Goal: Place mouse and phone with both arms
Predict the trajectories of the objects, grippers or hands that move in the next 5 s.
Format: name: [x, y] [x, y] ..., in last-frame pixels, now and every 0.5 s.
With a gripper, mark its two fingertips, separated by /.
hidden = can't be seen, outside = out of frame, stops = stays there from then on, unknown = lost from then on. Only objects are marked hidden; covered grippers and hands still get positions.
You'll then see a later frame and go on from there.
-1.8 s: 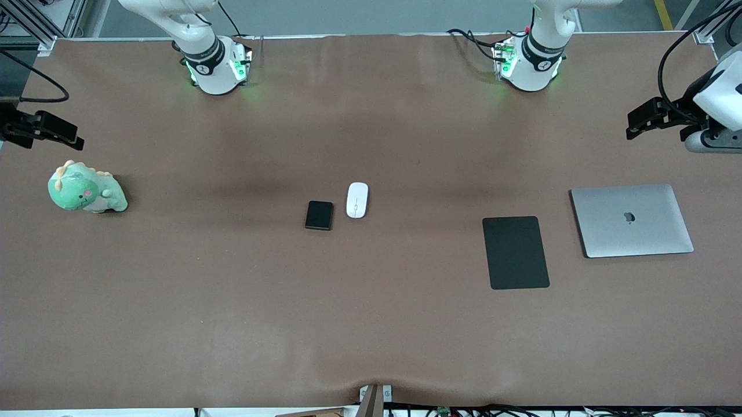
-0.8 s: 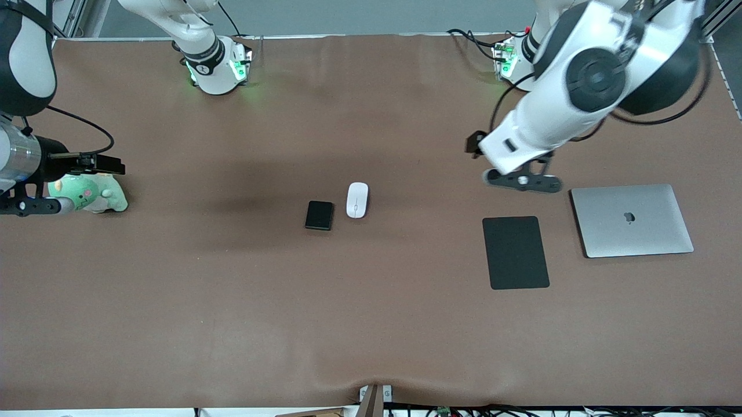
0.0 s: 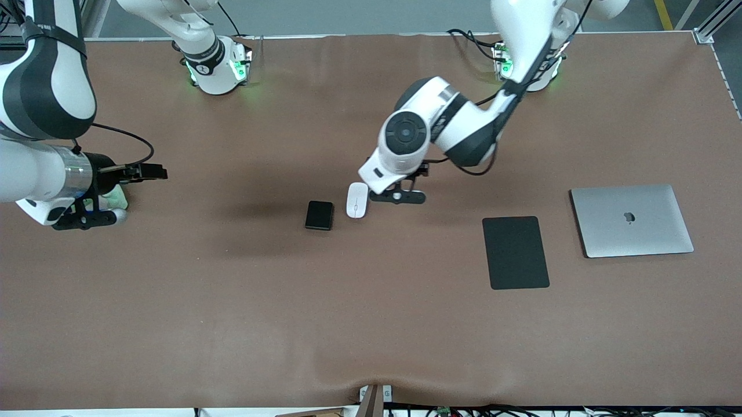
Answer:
white computer mouse: [357, 199] [357, 199] [357, 199] [357, 199] [357, 201] [369, 211] hidden hidden hidden [551, 244] [527, 243]
small black phone: [319, 215] [319, 215] [319, 215] [319, 215] [319, 215] [319, 215] [319, 215] [319, 215] [318, 214] [309, 213] [261, 214]
robot's left gripper: [379, 172]/[413, 174] [349, 182]/[380, 184] [343, 190]/[372, 192] [345, 198]/[373, 201] [347, 202]/[366, 204] [354, 208]/[373, 209] [407, 234]/[428, 231] [462, 242]/[484, 241] [520, 243]/[541, 244] [545, 248]/[565, 250] [514, 247]/[533, 247]
robot's right gripper: [128, 179]/[165, 174] [140, 185]/[175, 181] [165, 192]/[199, 186] [203, 190]/[238, 187] [239, 193]/[272, 192] [256, 198]/[289, 196] [280, 204]/[310, 203] [303, 213]/[331, 213] [312, 216]/[335, 218] [301, 208]/[325, 211] [244, 217]/[268, 219]

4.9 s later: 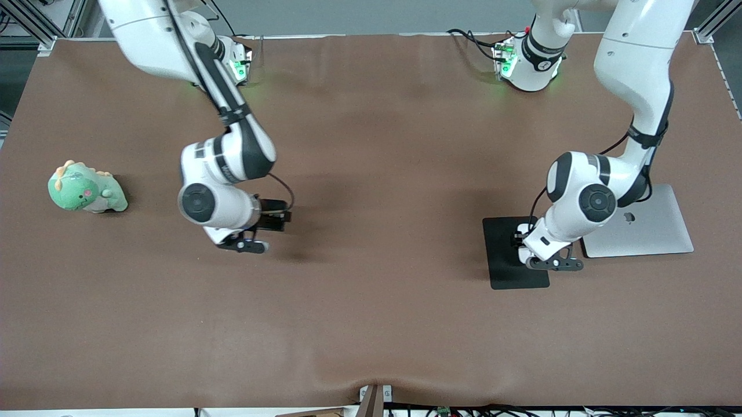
small black phone: [271, 214] [220, 212] [174, 209] [164, 207] stops
robot's left gripper: [517, 247]/[537, 248] [512, 247]/[531, 248] [510, 250]/[541, 251] [534, 239]/[569, 239] [580, 192]/[623, 194] [620, 151]/[668, 153] [636, 138]/[688, 139] [640, 139]/[692, 139] stops
robot's right gripper: [258, 214]/[283, 217] [189, 214]/[214, 215] [162, 211]/[184, 211] [153, 208]/[175, 207] [151, 207]/[178, 206] [140, 204]/[168, 201] [102, 225]/[136, 219] [43, 247]/[88, 239] outside/[52, 225] outside/[52, 176] [27, 157]/[75, 145]

